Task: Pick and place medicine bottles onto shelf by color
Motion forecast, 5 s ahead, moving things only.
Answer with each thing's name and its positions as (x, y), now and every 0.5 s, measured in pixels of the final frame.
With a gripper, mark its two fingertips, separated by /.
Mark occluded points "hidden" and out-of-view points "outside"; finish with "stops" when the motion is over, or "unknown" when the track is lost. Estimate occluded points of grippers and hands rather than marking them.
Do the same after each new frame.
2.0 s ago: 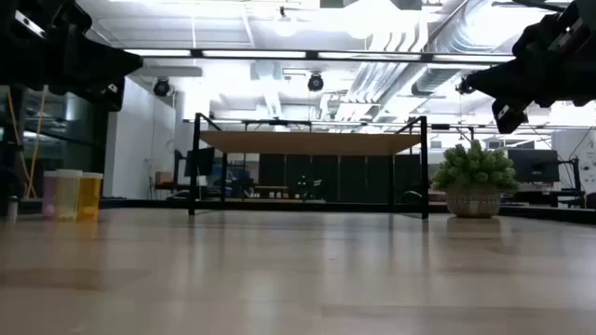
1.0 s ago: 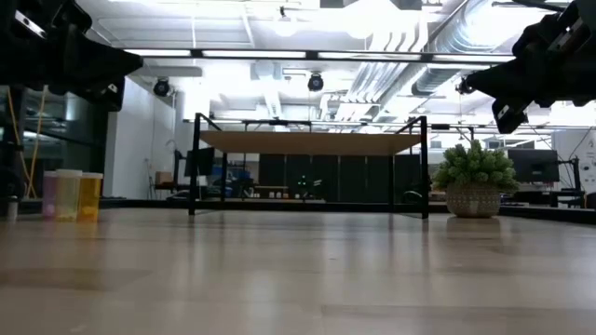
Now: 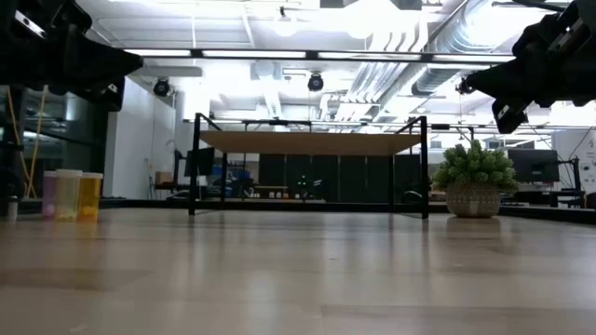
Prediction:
robot's left gripper: (140, 61)/(139, 61) (140, 61)/(139, 61) (139, 61)/(139, 61) (139, 61)/(139, 61) (140, 61)/(139, 61) (139, 61)/(139, 61) (139, 61)/(139, 61) (139, 28)/(138, 28) (162, 29)/(158, 12) (121, 74)/(94, 50) (90, 144)/(71, 140)

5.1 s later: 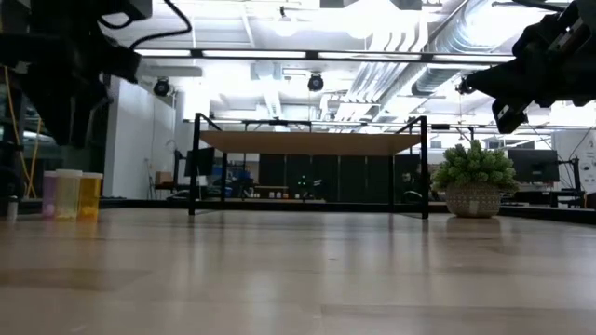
pale yellow medicine bottle: (67, 195) (67, 195) (67, 195) (70, 195) (72, 195) (72, 193) (69, 181) (136, 147) (202, 114) (238, 101) (229, 118)
robot's left gripper: (79, 150)/(64, 147) (74, 162)/(76, 166) (67, 175)/(65, 184) (75, 180)/(74, 188) (76, 181)/(73, 187) (77, 182)/(74, 186) (76, 168)/(72, 168) (158, 51)/(154, 41) (233, 54)/(234, 50) (235, 108)/(239, 108) (226, 118)/(231, 118)

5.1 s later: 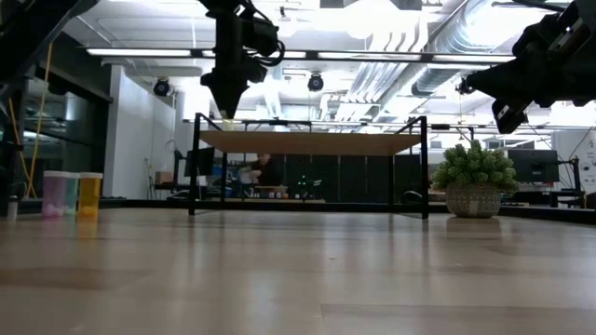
robot's left gripper: (226, 118)/(231, 118) (228, 118)/(233, 118) (227, 118)/(235, 117) (237, 106)/(246, 103) (261, 64)/(273, 54) outside outside outside outside outside outside
robot's right gripper: (465, 84)/(465, 85) (465, 85)/(465, 85) (465, 85)/(465, 85) (465, 85)/(465, 85) (465, 84)/(465, 85) (465, 84)/(465, 85) (465, 84)/(465, 85) (465, 85)/(465, 85) (463, 56)/(463, 56) outside outside

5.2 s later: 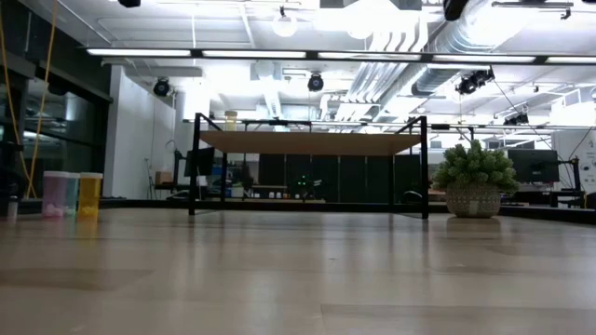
teal medicine bottle: hidden hidden hidden hidden hidden hidden hidden hidden hidden (388, 79) (389, 112)
robot's right gripper: outside outside/(523, 24) outside outside outside outside outside outside (398, 1)/(406, 9) (386, 78)/(395, 82) (386, 106)/(396, 108)

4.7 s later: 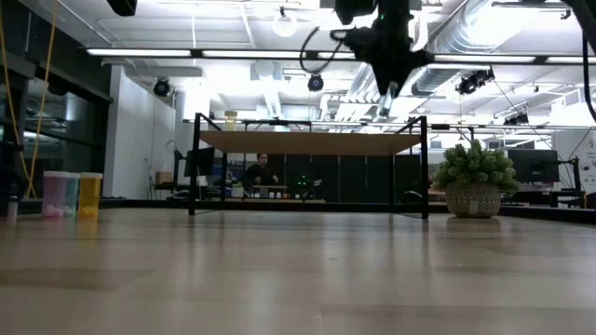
teal medicine bottle: (386, 104) (392, 117) (392, 118) (393, 120) stops
robot's left gripper: outside outside outside outside outside outside outside outside outside outside (146, 48)/(151, 29)
robot's right gripper: (385, 97)/(393, 100) (390, 110)/(399, 112) (390, 110)/(400, 112) (392, 111)/(401, 113) (393, 113)/(402, 114) (388, 117)/(404, 119) (392, 105)/(407, 107) (407, 25)/(417, 38) outside outside outside

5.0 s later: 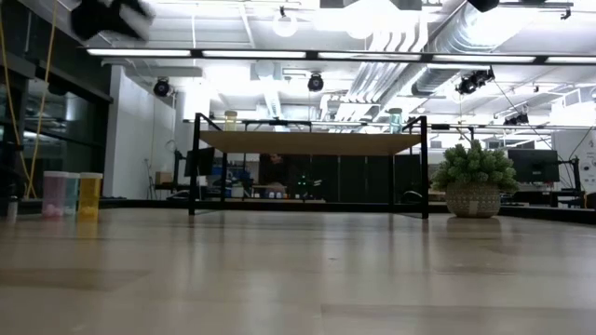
teal medicine bottle: (68, 195) (68, 195) (68, 195) (68, 195) (68, 195) (67, 195) (69, 195) (71, 195) (89, 166) (113, 131) (127, 110)
robot's left gripper: (146, 48)/(151, 29) (92, 114)/(106, 114) (77, 146)/(101, 149) (65, 158)/(90, 164) (59, 170)/(86, 178) (62, 173)/(87, 180) (63, 181)/(89, 188) (67, 182)/(85, 187) (72, 180)/(86, 184) (108, 138)/(119, 141) (145, 71)/(154, 66)

